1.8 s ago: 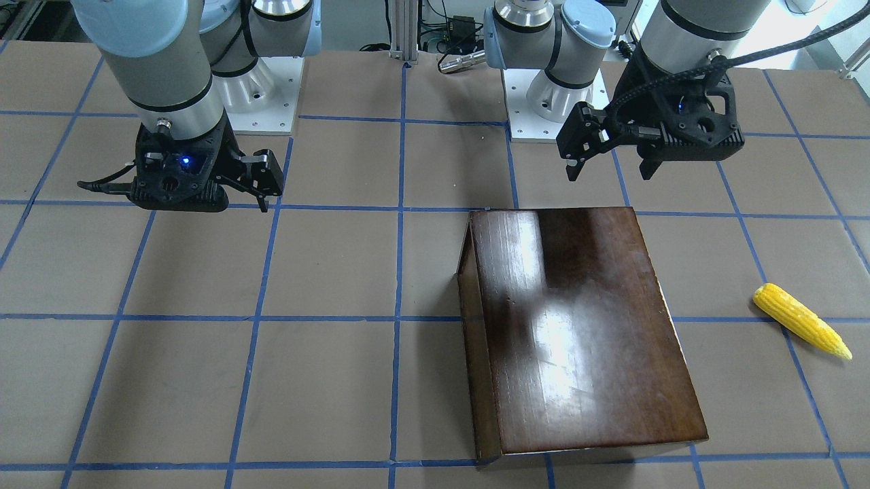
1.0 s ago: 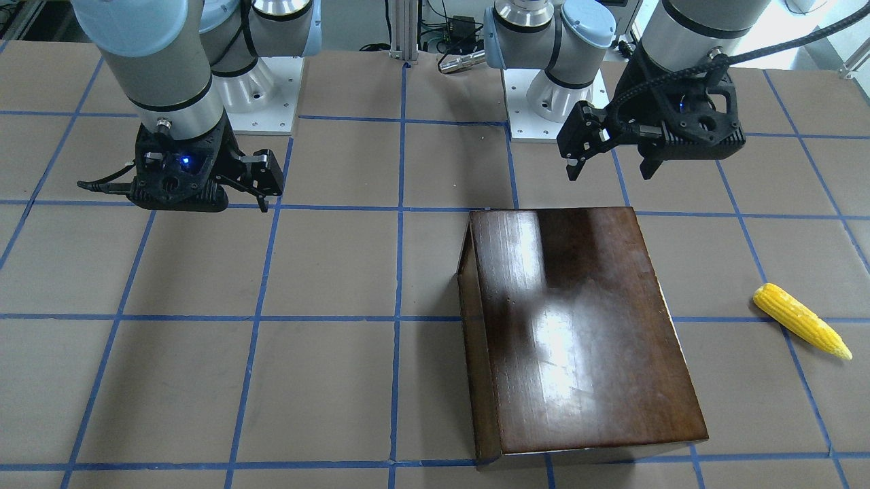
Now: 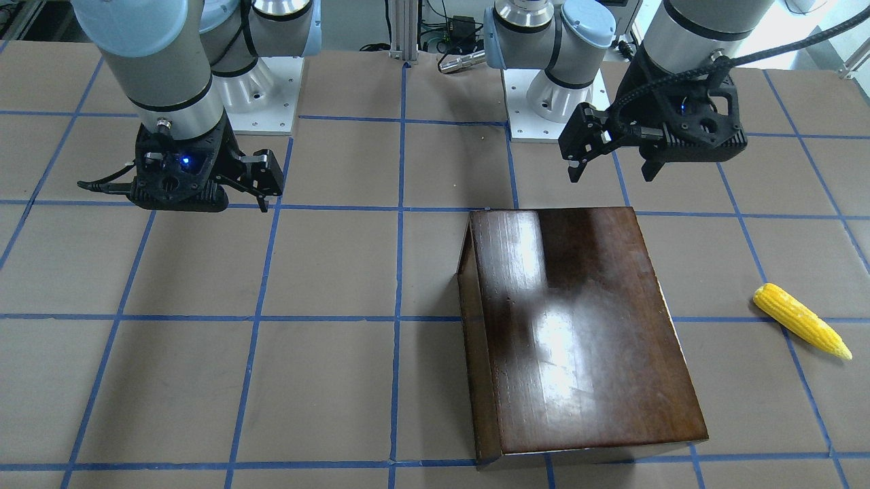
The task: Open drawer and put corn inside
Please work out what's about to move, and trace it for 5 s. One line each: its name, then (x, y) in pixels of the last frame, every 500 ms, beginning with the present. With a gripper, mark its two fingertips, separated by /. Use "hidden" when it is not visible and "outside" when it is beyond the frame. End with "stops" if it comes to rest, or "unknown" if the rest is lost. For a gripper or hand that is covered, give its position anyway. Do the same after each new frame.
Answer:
robot's left gripper: (641, 177)/(574, 178) (642, 178)/(575, 179) (678, 192)/(613, 193) (736, 213)/(676, 209) (764, 240)/(713, 234) (756, 278)/(710, 270) (742, 300)/(700, 291) (735, 305)/(696, 300) (733, 306)/(694, 303) (728, 309)/(691, 307) (722, 319)/(685, 314)

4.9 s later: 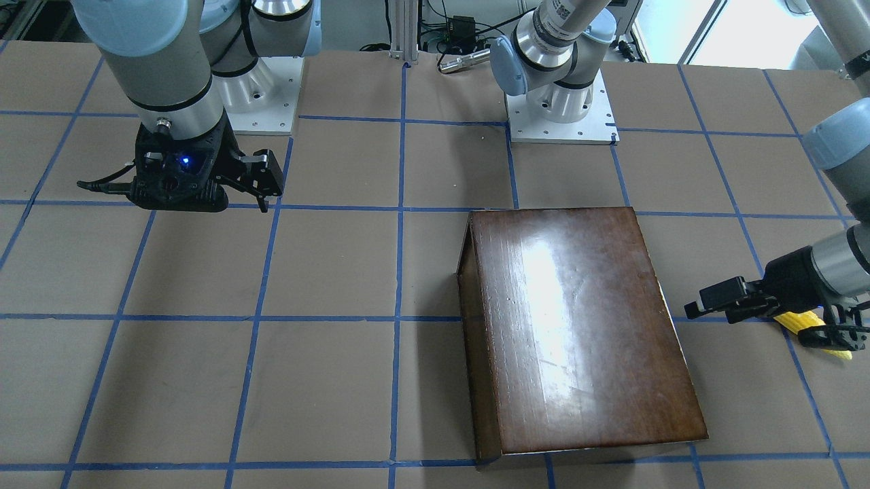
wooden drawer: hidden hidden hidden hidden hidden hidden hidden hidden (598, 324) (620, 323) (632, 323)
robot's left gripper: (724, 317)/(686, 313) (709, 320)/(673, 315) (698, 319)/(662, 314) (696, 324)/(660, 318) (692, 327)/(656, 321) (688, 328)/(652, 322) (688, 329)/(653, 323) (700, 332)/(662, 327) (714, 330)/(674, 326) (730, 328)/(690, 326) (740, 326)/(701, 325)

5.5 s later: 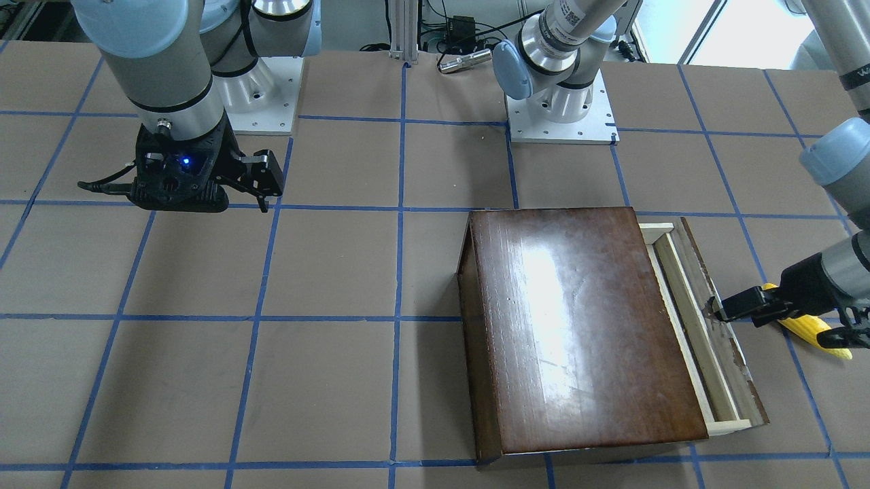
wooden drawer: (643, 322) (652, 322) (661, 321) (666, 321) stops
robot's left gripper: (749, 323)/(711, 323) (756, 320)/(719, 321) (769, 314)/(733, 315) (773, 314)/(737, 314) (784, 310)/(746, 310) (821, 297)/(776, 299) (854, 292)/(803, 292) (838, 301)/(791, 298) (821, 314)/(777, 311) (813, 321)/(771, 317) (808, 324)/(779, 322)

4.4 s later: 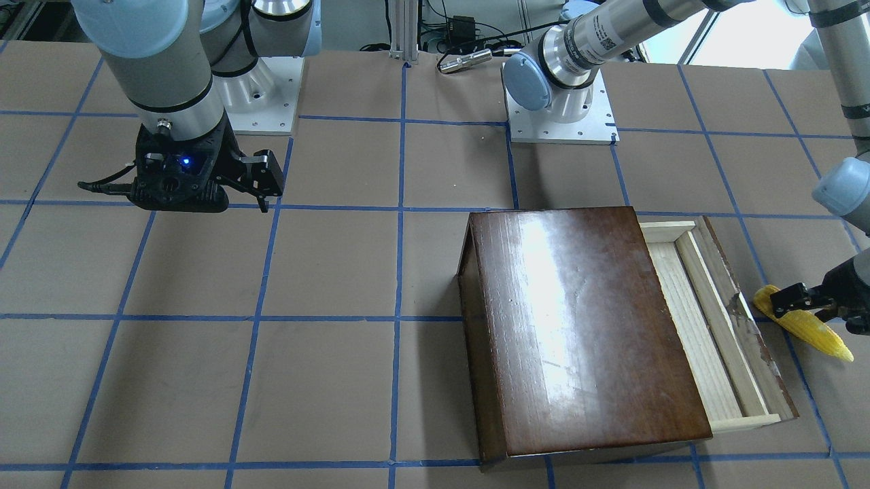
yellow corn cob: (802, 322) (806, 328) (809, 334) (817, 334) (837, 316) (855, 299) (858, 281) (788, 309) (755, 322) (727, 332) (704, 341)
robot's left gripper: (814, 320)/(771, 316) (810, 324)/(775, 320) (802, 325)/(786, 324) (807, 324)/(794, 323) (826, 312)/(813, 311) (853, 286)/(840, 284) (844, 267)/(827, 263) (771, 282)/(755, 278) (738, 291)/(722, 287) (725, 302)/(707, 298) (756, 301)/(699, 286)

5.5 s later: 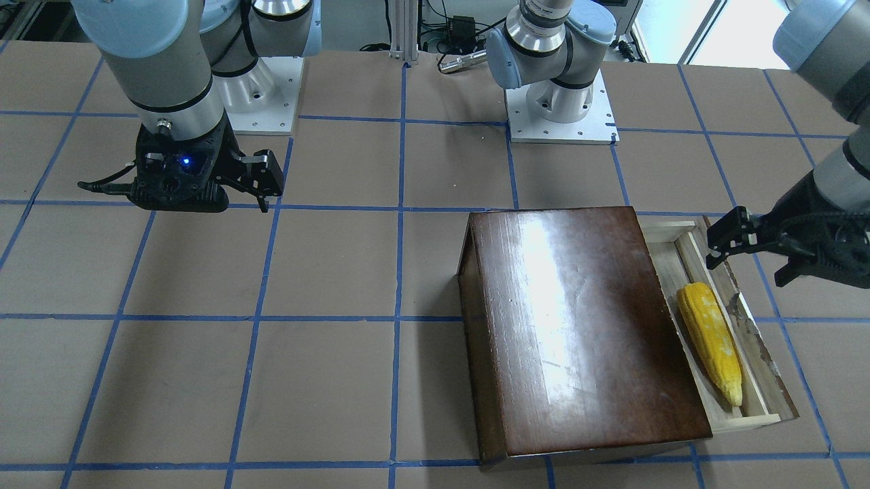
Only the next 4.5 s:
robot's left gripper: (772, 279)/(709, 263) (756, 236)/(687, 223) (685, 206)/(614, 202) (632, 176)/(563, 174) (611, 166)/(542, 163) (641, 172)/(572, 173) (646, 173)/(578, 174) (645, 176)/(576, 173) stops

